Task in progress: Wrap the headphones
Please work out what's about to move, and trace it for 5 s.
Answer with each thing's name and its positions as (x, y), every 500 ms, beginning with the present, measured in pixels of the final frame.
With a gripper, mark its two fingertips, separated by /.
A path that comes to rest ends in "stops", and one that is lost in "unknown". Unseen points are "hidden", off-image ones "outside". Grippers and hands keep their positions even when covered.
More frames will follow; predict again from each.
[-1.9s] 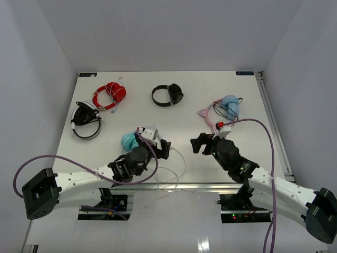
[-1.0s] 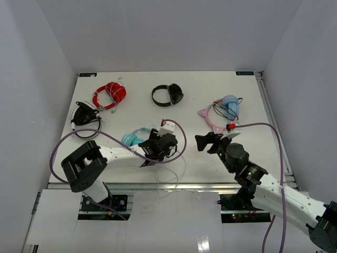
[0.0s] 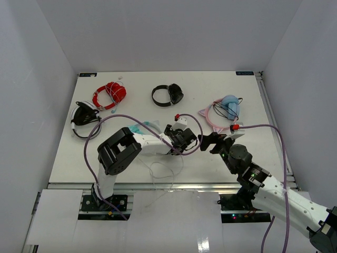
teal cat-ear headphones with white cable: (145, 135) (159, 131) (172, 130) (183, 135) (190, 142) (188, 142) (186, 142) (184, 147) (182, 150) stops
robot's left gripper: (162, 137)/(166, 138) (167, 137)/(169, 138) (181, 130)/(183, 131) (191, 136)/(193, 136) (192, 143)/(193, 144) (190, 141)/(194, 145) (168, 114)/(183, 121) (165, 114)/(176, 123) (171, 122)/(179, 133) (173, 128)/(179, 138) (172, 126)/(178, 136)
robot's right gripper: (199, 135)/(214, 135) (198, 136)/(213, 135) (194, 140)/(208, 135) (189, 143)/(198, 130) (193, 134)/(202, 124) (195, 129)/(196, 128) (200, 126)/(201, 125) (198, 139)/(199, 138) (195, 142)/(197, 142) (194, 143)/(195, 143) (194, 144)/(195, 144)

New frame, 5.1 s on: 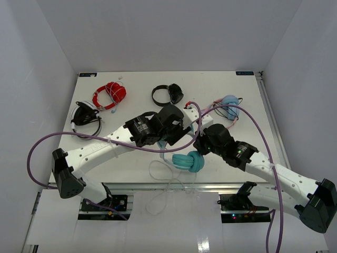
teal cat-ear headphones with white cable: (182, 151) (182, 152) (181, 148) (169, 132) (168, 128) (168, 127) (168, 124) (171, 121) (170, 128) (169, 135) (171, 135)
robot's left gripper: (172, 127)/(178, 136) (173, 135)/(173, 135) (165, 135)/(166, 136) (145, 130)/(147, 130) (146, 128)/(148, 127) (150, 129)/(151, 128) (151, 129)/(153, 128) (151, 125)/(152, 125) (154, 132)/(156, 132) (151, 133)/(152, 133) (145, 131)/(147, 131)
robot's right gripper: (194, 144)/(195, 144) (193, 144)/(194, 143) (191, 136)/(205, 129) (186, 137)/(201, 131) (179, 137)/(191, 132) (177, 132)/(187, 128) (183, 128)/(183, 128) (186, 127)/(186, 127) (172, 120)/(172, 120) (172, 131)/(172, 131) (176, 137)/(176, 137)

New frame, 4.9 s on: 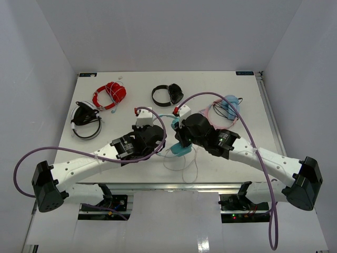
teal cat-ear headphones with white cable: (171, 135) (171, 135) (169, 132) (162, 134) (153, 127) (156, 121) (156, 116) (154, 117) (167, 138) (176, 157) (178, 169)
robot's left gripper: (146, 131)/(147, 131) (147, 133)/(148, 133) (147, 131)/(148, 131) (139, 132)/(141, 132) (128, 124)/(130, 124) (132, 115)/(134, 115) (133, 109)/(135, 109) (131, 109)/(133, 109) (151, 124)/(152, 124) (164, 138)/(165, 139) (170, 152)/(171, 153)
robot's right gripper: (175, 136)/(175, 136) (175, 135)/(175, 135) (181, 123)/(181, 123) (194, 130)/(205, 122) (189, 150)/(200, 135) (179, 146)/(186, 134) (177, 148)/(181, 141) (180, 146)/(180, 146) (178, 148)/(178, 148) (172, 148)/(172, 148) (171, 146)/(171, 146)

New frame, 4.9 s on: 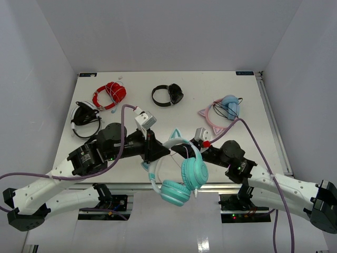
teal cat-ear headphones with white cable: (178, 169) (176, 166) (174, 162) (172, 159) (168, 152) (166, 145) (164, 136) (164, 130) (163, 127) (162, 121) (163, 119)
robot's left gripper: (169, 150)/(170, 151) (164, 151)/(165, 152) (159, 147)/(160, 148) (153, 145)/(155, 145) (146, 141)/(147, 142) (140, 138)/(141, 138) (138, 133)/(139, 133) (139, 128)/(141, 128) (138, 127)/(140, 126) (138, 124)/(140, 123) (139, 124)/(141, 123)
robot's right gripper: (171, 147)/(171, 147) (178, 135)/(178, 135) (187, 138)/(187, 138) (187, 142)/(187, 142) (179, 140)/(179, 140) (172, 139)/(172, 139) (169, 146)/(170, 145) (168, 151)/(168, 151) (167, 148)/(167, 148) (165, 155)/(165, 154) (168, 149)/(168, 149)

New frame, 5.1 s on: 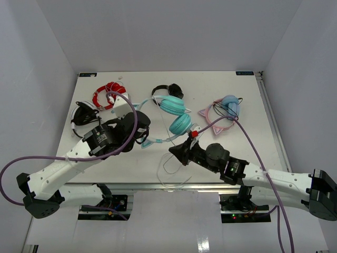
teal cat-ear headphones with white cable: (163, 119) (161, 117) (162, 117) (157, 121) (157, 137) (160, 142) (171, 151) (173, 159) (173, 157) (169, 153) (166, 143)
robot's left gripper: (139, 124)/(141, 124) (139, 126)/(141, 125) (141, 126)/(142, 125) (137, 129)/(139, 128) (135, 137)/(137, 137) (137, 140)/(139, 140) (152, 145)/(153, 146) (155, 148)/(157, 149) (155, 149)/(156, 150) (146, 144)/(148, 145) (143, 138)/(145, 138)
robot's right gripper: (169, 149)/(169, 149) (164, 147)/(166, 144) (159, 151)/(163, 145) (162, 152)/(162, 152) (173, 141)/(173, 141) (184, 126)/(184, 126) (182, 120)/(182, 120) (182, 119)/(183, 119) (181, 116)/(181, 116) (178, 123)/(178, 123) (174, 138)/(174, 138)

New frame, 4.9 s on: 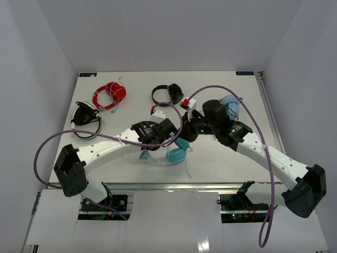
teal cat-ear headphones with white cable: (166, 146) (164, 133) (162, 123) (158, 117) (155, 112) (157, 112) (160, 114) (164, 122) (169, 135) (173, 159) (167, 157)
robot's left gripper: (144, 141)/(145, 141) (141, 132)/(142, 132) (138, 126)/(140, 126) (134, 119)/(135, 119) (130, 118)/(132, 118) (136, 119)/(138, 118) (139, 122)/(140, 122) (134, 120)/(136, 120) (151, 135)/(153, 135) (157, 151)/(158, 151) (150, 148)/(151, 149)
robot's right gripper: (174, 134)/(174, 134) (172, 143)/(172, 143) (167, 149)/(168, 148) (171, 152)/(171, 152) (172, 151)/(172, 151) (170, 145)/(172, 143) (168, 138)/(168, 138) (171, 144)/(171, 144) (176, 137)/(176, 137) (178, 113)/(178, 113) (183, 123)/(183, 123)

